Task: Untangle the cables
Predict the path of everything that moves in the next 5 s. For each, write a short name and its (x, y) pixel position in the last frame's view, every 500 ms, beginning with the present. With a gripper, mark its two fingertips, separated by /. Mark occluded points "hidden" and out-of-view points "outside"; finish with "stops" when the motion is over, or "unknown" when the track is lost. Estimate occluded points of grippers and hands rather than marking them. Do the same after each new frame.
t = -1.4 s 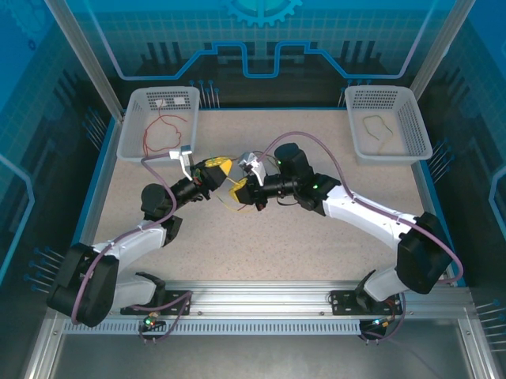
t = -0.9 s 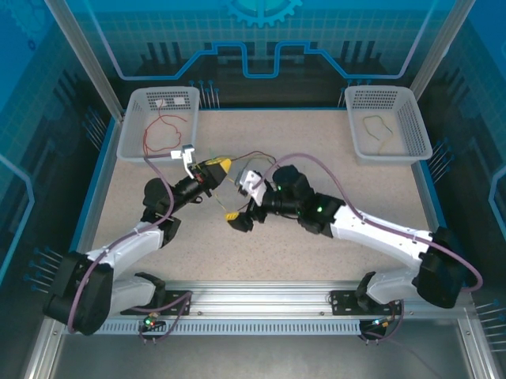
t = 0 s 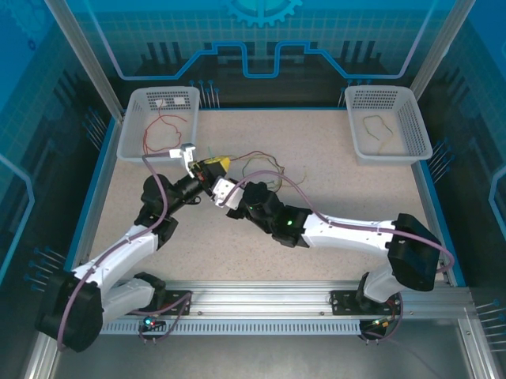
short yellow-green cable: (219, 172) (254, 150) (290, 128) (326, 120) (364, 133) (372, 134) (372, 133) hidden (372, 133) stops
robot's left gripper: (227, 159)/(228, 159) (221, 157)/(231, 163) (212, 156)/(225, 168) (249, 171)/(258, 192) (256, 187)/(270, 211) (254, 187)/(269, 212) (248, 180)/(267, 203) (226, 175)/(246, 177) (234, 178)/(253, 179) (267, 176)/(280, 181) (275, 172)/(284, 176)
robot's right gripper: (223, 187)/(225, 183) (231, 188)/(231, 187) (264, 166)/(265, 166) (354, 125)/(355, 125) (370, 131)/(371, 131) (368, 129)/(381, 131) (370, 113)/(389, 115) (312, 156)/(327, 155) (301, 177)/(319, 175) (316, 176)/(336, 176) (328, 180)/(350, 181)

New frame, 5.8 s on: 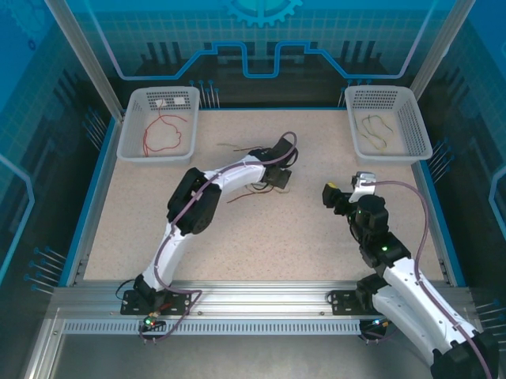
red cable: (260, 172) (257, 174) (256, 173) (254, 172) (252, 172) (249, 172) (251, 178) (251, 178) (254, 177) stops
long green-yellow cable: (261, 169) (258, 167) (262, 166) (267, 165) (276, 167) (285, 171) (263, 174) (266, 177) (266, 173) (266, 170) (265, 168)
robot's left gripper: (276, 179)/(276, 179) (272, 167)/(273, 167) (279, 171)/(279, 171) (263, 168)/(264, 168) (251, 166)/(251, 166) (243, 164)/(244, 164) (251, 168)/(251, 168) (253, 170)/(253, 170) (257, 170)/(257, 170) stops
robot's right gripper: (330, 183)/(353, 184) (290, 193)/(310, 182) (272, 188)/(286, 175) (288, 170)/(288, 170) (327, 167)/(327, 167) (346, 178)/(346, 178) (303, 182)/(316, 179) (296, 165)/(313, 161) (267, 162)/(272, 163) (265, 155)/(269, 157) (263, 157)/(266, 159)

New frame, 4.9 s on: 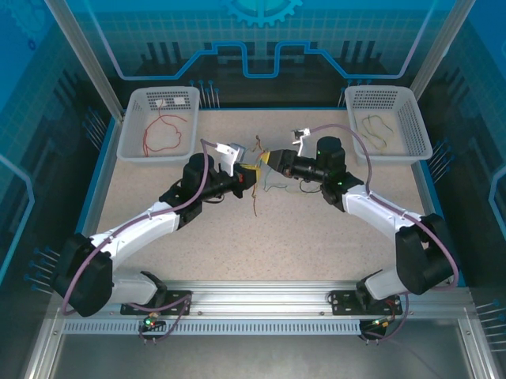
red cable: (256, 174) (255, 172) (255, 171) (249, 168) (259, 175) (279, 189) (278, 191) stops
long green-yellow cable: (266, 168) (265, 167) (265, 167) (260, 165) (271, 178) (292, 200) (290, 200) stops
robot's left gripper: (259, 171)/(260, 171) (260, 170)/(260, 170) (260, 170)/(260, 170) (259, 170)/(260, 170) (258, 174)/(258, 174) (252, 170)/(258, 174) (248, 182)/(258, 186) (224, 178)/(239, 177) (224, 182)/(237, 180) (226, 188)/(238, 186) (227, 186)/(232, 185)
robot's right gripper: (263, 158)/(266, 159) (263, 156)/(265, 158) (263, 155)/(266, 156) (256, 154)/(257, 155) (262, 159)/(262, 159) (274, 158)/(275, 158) (301, 169)/(305, 170) (287, 174)/(296, 174) (285, 167)/(294, 166) stops

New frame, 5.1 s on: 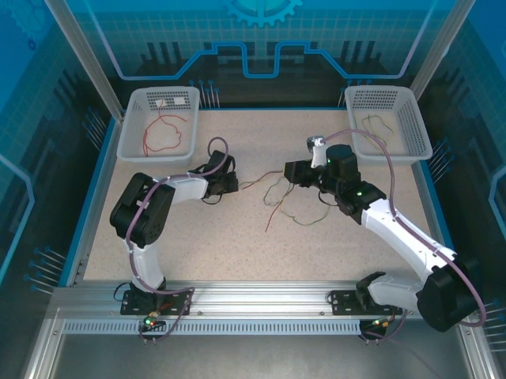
red cable: (275, 189) (280, 193) (284, 201) (288, 209) (279, 214) (262, 213) (265, 210) (265, 210) (265, 210) (264, 208) (261, 204)
long green-yellow cable: (287, 200) (288, 202) (288, 205) (287, 209) (281, 215) (272, 219) (274, 216) (274, 216) (274, 216) (272, 217) (267, 220)
robot's left gripper: (229, 184)/(231, 184) (230, 181)/(230, 181) (241, 161)/(242, 161) (247, 163)/(248, 163) (231, 157)/(248, 163) (206, 160)/(225, 162) (182, 181)/(199, 174) (218, 190)/(235, 195) (253, 225)/(264, 240) (253, 239)/(264, 252) (258, 222)/(258, 222)
robot's right gripper: (285, 165)/(295, 164) (275, 172)/(285, 168) (261, 184)/(276, 161) (251, 169)/(255, 157) (253, 160)/(253, 159) (251, 161)/(258, 150) (230, 181)/(234, 165) (243, 175)/(252, 162) (287, 170)/(304, 162) (287, 169)/(304, 161) (288, 198)/(304, 191)

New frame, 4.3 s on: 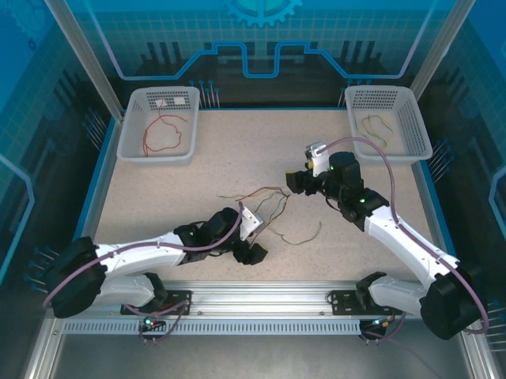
red cable: (265, 210) (262, 206) (259, 202) (266, 197) (261, 195) (259, 192) (255, 189) (251, 197) (246, 206) (250, 211) (253, 212)
long green-yellow cable: (274, 216) (269, 218) (264, 221) (270, 217) (267, 214) (258, 213) (243, 205) (235, 205) (230, 207) (236, 211) (240, 213)
robot's left gripper: (252, 235)/(265, 251) (258, 240)/(258, 240) (255, 205)/(255, 206) (258, 205)/(258, 205) (257, 200)/(258, 200) (255, 192)/(256, 192) (244, 190)/(245, 190) (230, 188)/(230, 189) (233, 190)/(234, 191) (238, 201)/(238, 202) (238, 202)/(238, 202)
robot's right gripper: (288, 173)/(306, 165) (287, 178)/(304, 171) (284, 210)/(300, 198) (271, 211)/(286, 191) (271, 194)/(288, 178) (263, 192)/(276, 189) (270, 186)/(272, 185) (278, 185)/(290, 183) (279, 187)/(292, 180) (253, 180)/(263, 182) (239, 195)/(247, 198)

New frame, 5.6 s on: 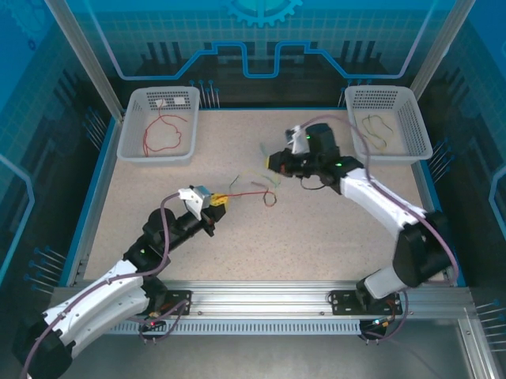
red cable: (256, 195) (249, 175) (238, 174) (220, 180) (206, 174) (192, 168) (187, 160) (196, 151) (191, 137) (175, 113) (164, 96)
long green-yellow cable: (263, 174) (304, 150) (330, 156) (348, 150) (381, 140) (415, 130) (402, 130) (344, 146) (312, 161) (309, 161) (308, 161)
robot's left gripper: (226, 197)/(227, 198) (210, 189)/(211, 189) (179, 184)/(180, 184) (162, 189)/(163, 189) (157, 187)/(158, 187) (143, 191)/(143, 190) (155, 177)/(156, 177) (170, 150)/(171, 150) (162, 96)/(163, 96) (131, 57)/(132, 57) (116, 63)/(117, 63)
robot's right gripper: (266, 165)/(266, 165) (318, 143)/(319, 143) (365, 142)/(365, 142) (389, 142)/(390, 142) (417, 131)/(418, 131) (428, 133)/(428, 133) (407, 131)/(408, 131) (366, 141)/(366, 141) (326, 159)/(327, 159) (320, 161)/(321, 161) (320, 161)/(320, 161)

